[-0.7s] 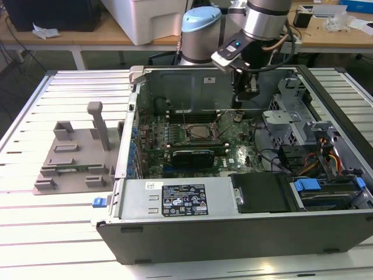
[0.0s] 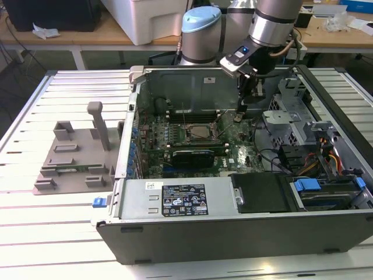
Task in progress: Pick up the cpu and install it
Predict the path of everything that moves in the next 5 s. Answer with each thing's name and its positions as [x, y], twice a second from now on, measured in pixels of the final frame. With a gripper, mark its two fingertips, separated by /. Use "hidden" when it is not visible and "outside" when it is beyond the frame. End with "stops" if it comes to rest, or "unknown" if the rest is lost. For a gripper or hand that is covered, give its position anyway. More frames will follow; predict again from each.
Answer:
metal CPU socket cover: [221, 124] [221, 124] [220, 124] [217, 123] [214, 123] [211, 123] [208, 123] [205, 124] [201, 127] [200, 130] [199, 132]
gripper: [241, 109]/[241, 109] [238, 114]/[238, 114] [229, 116]/[229, 116] [226, 116]/[226, 116] [222, 116]/[222, 116] [220, 116]/[220, 116] [216, 117]/[216, 117] [209, 120]/[209, 120] [197, 124]/[197, 123] [191, 126]/[191, 125] [188, 129]/[188, 129]

